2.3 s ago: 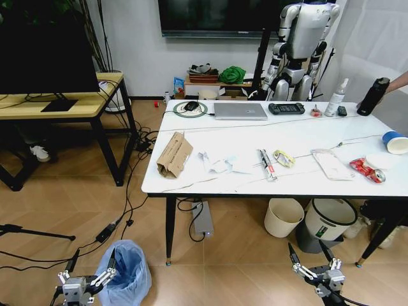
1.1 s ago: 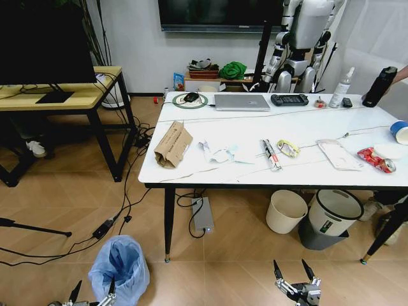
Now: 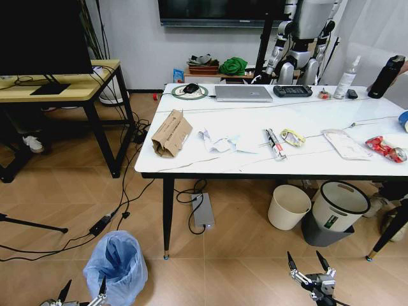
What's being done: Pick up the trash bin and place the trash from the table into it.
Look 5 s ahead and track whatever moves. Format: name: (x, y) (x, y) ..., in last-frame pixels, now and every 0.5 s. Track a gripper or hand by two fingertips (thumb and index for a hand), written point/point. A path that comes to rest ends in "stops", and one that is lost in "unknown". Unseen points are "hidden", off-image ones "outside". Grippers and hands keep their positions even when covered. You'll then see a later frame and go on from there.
trash bin with blue liner: (116, 268) (115, 267) (113, 266) (111, 264) (110, 263) (108, 261) (106, 259) (105, 258) stops
long black, white and red wrapper: (275, 144) (277, 139) (278, 135) (280, 130) (282, 125) (285, 119) (287, 113) (289, 108) (291, 105) stops
crushed brown cardboard box: (172, 134) (171, 129) (171, 124) (170, 119) (169, 113) (168, 108) (167, 102) (166, 96) stops
crumpled white tissue: (215, 142) (216, 137) (216, 132) (216, 127) (217, 122) (217, 116) (217, 110) (218, 104) stops
human hand: (375, 85)/(367, 90) (377, 81)/(369, 86) (379, 78)/(372, 83) (381, 74)/(374, 79) (384, 70)/(376, 75) (386, 66)/(379, 71) (389, 62)/(381, 67) outside outside outside outside
robot's left gripper: (72, 282)/(103, 277) (72, 284)/(103, 279) (72, 284)/(103, 279) (72, 285)/(103, 280) (72, 285)/(103, 280) (73, 285)/(103, 281) (73, 285)/(104, 280) (73, 285)/(103, 280) (52, 273)/(83, 264) (50, 264)/(76, 250) (59, 260)/(82, 246)
robot's right gripper: (316, 253)/(291, 256) (314, 254)/(289, 256) (314, 254)/(289, 256) (313, 254)/(288, 256) (313, 254)/(288, 256) (312, 254)/(288, 256) (312, 254)/(287, 256) (312, 254)/(287, 256) (307, 255)/(283, 257) (294, 262)/(270, 265) (293, 264)/(270, 268)

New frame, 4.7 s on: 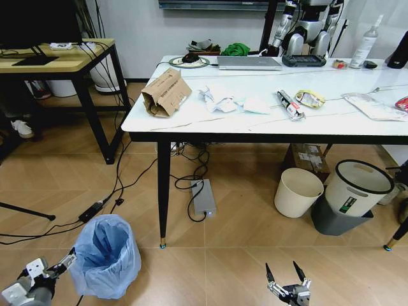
trash bin with blue liner: (104, 257) (104, 257) (104, 257) (104, 257) (104, 261) (112, 268) (132, 272) (148, 275) (155, 278) (160, 279) (161, 279)
long black, white and red wrapper: (291, 105) (291, 105) (291, 105) (291, 105) (291, 105) (290, 106) (289, 109) (286, 116) (284, 122) (282, 128) (280, 133)
crushed brown cardboard box: (166, 93) (166, 93) (166, 93) (166, 93) (166, 93) (166, 94) (167, 97) (168, 104) (169, 110) (169, 116) (170, 122)
crumpled white tissue: (218, 101) (218, 101) (218, 101) (218, 101) (218, 101) (218, 101) (218, 105) (217, 112) (217, 118) (216, 124) (216, 130)
robot's left gripper: (47, 264)/(72, 249) (62, 259)/(85, 246) (72, 261)/(91, 250) (79, 260)/(86, 256) (82, 259)/(82, 259) (83, 263)/(83, 263) (110, 262)/(111, 262) (121, 264)/(121, 264) (131, 273)/(132, 273) (135, 272)/(135, 272) (134, 270)/(134, 270)
robot's right gripper: (292, 263)/(269, 266) (294, 265)/(270, 268) (295, 264)/(271, 267) (296, 263)/(272, 267) (296, 264)/(272, 267) (294, 260)/(270, 264) (301, 263)/(277, 266) (305, 263)/(280, 266) stops

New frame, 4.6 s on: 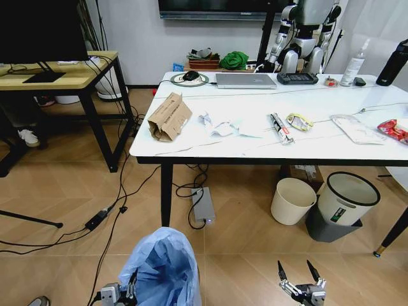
long black, white and red wrapper: (281, 129) (279, 134) (277, 139) (276, 143) (274, 148) (273, 152) (271, 156) (269, 160) (267, 165) (266, 168) (265, 172)
crushed brown cardboard box: (170, 117) (170, 123) (171, 128) (172, 132) (172, 137) (173, 142) (174, 147) (174, 151) (175, 155) (175, 159) (176, 162)
crumpled white tissue: (216, 126) (216, 131) (216, 136) (215, 141) (215, 146) (215, 151) (214, 155) (214, 159) (214, 163) (214, 167) (214, 171)

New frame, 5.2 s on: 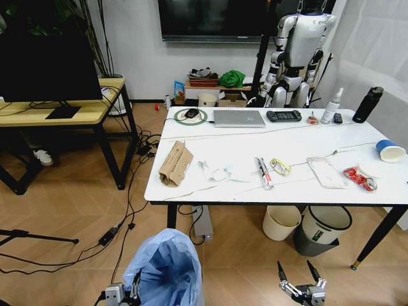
trash bin with blue liner: (164, 281) (163, 275) (160, 275) (157, 274) (156, 272) (156, 270) (156, 268) (157, 266) (159, 264) (160, 262) (160, 261)
long black, white and red wrapper: (265, 173) (264, 176) (264, 176) (264, 175) (264, 175) (263, 176) (263, 176) (231, 188) (192, 203) (153, 218) (148, 237)
robot's left gripper: (139, 271)/(139, 271) (138, 266)/(138, 266) (132, 271)/(132, 271) (131, 267)/(131, 267) (129, 264)/(129, 264) (128, 263)/(128, 263) (129, 261)/(129, 261) (139, 258)/(139, 258) (141, 257)/(141, 257) (137, 255)/(137, 255) (133, 253)/(133, 253)
robot's right gripper: (306, 263)/(281, 265) (306, 262)/(281, 264) (319, 222)/(295, 222) (303, 176)/(282, 177) (279, 174)/(259, 175) (274, 179)/(260, 180) (268, 180)/(265, 181) (260, 166)/(260, 166) (192, 191)/(192, 191) (163, 227)/(163, 227) (165, 240)/(165, 241)

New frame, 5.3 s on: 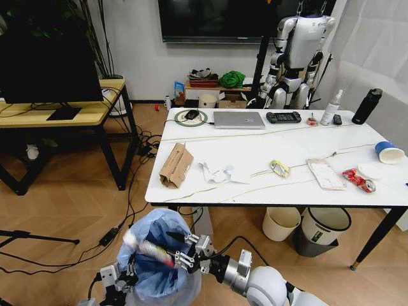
trash bin with blue liner: (159, 260) (156, 261) (144, 260) (139, 259) stops
long black, white and red wrapper: (150, 250) (154, 273) (143, 272) (139, 271) (139, 269) (139, 269) (139, 269) (139, 269) (139, 268) stops
crushed brown cardboard box: (176, 166) (176, 166) (176, 166) (176, 166) (179, 164) (185, 160) (169, 157) (147, 155) (143, 180) (139, 205) (136, 229)
robot's left gripper: (133, 253)/(133, 253) (129, 257)/(129, 257) (118, 257)/(118, 257) (112, 256)/(112, 256) (112, 254)/(112, 254) (113, 254)/(113, 254) (115, 254)/(115, 254) (113, 254)/(113, 254) (108, 252)/(108, 252) (114, 252)/(114, 252) (113, 251)/(113, 250)
robot's right gripper: (169, 235)/(163, 244) (192, 178)/(174, 188) (194, 160)/(172, 164) (169, 163)/(147, 169) (184, 168)/(164, 174) (183, 170)/(173, 172) (187, 169)/(187, 169) (164, 174)/(164, 174) (156, 237)/(156, 237) (152, 237)/(152, 237) (161, 239)/(155, 244)

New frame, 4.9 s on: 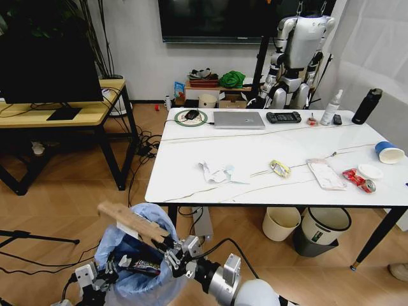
crushed brown cardboard box: (135, 225) (139, 245) (147, 249) (150, 249) (149, 249) (147, 249) (146, 249) (146, 249) (145, 249) (146, 249) (147, 253)
crumpled white tissue: (214, 174) (214, 174) (214, 174) (214, 174) (214, 174) (214, 173) (211, 175) (172, 189) (150, 232) (150, 246) (153, 251)
robot's left gripper: (113, 251)/(113, 251) (114, 250)/(114, 250) (118, 252)/(118, 252) (121, 252)/(121, 252) (118, 251)/(118, 251) (117, 252)/(117, 252) (116, 252)/(116, 252) (117, 252)/(117, 252) (115, 251)/(116, 251) (117, 251)/(117, 251) (119, 258)/(119, 257)
robot's right gripper: (158, 239)/(155, 242) (169, 232)/(152, 248) (194, 196)/(171, 210) (231, 157)/(211, 161) (217, 157)/(199, 161) (218, 162)/(209, 165) (214, 168)/(214, 168) (180, 169)/(180, 169) (147, 224)/(147, 225) (163, 223)/(152, 234) (205, 181)/(184, 192)

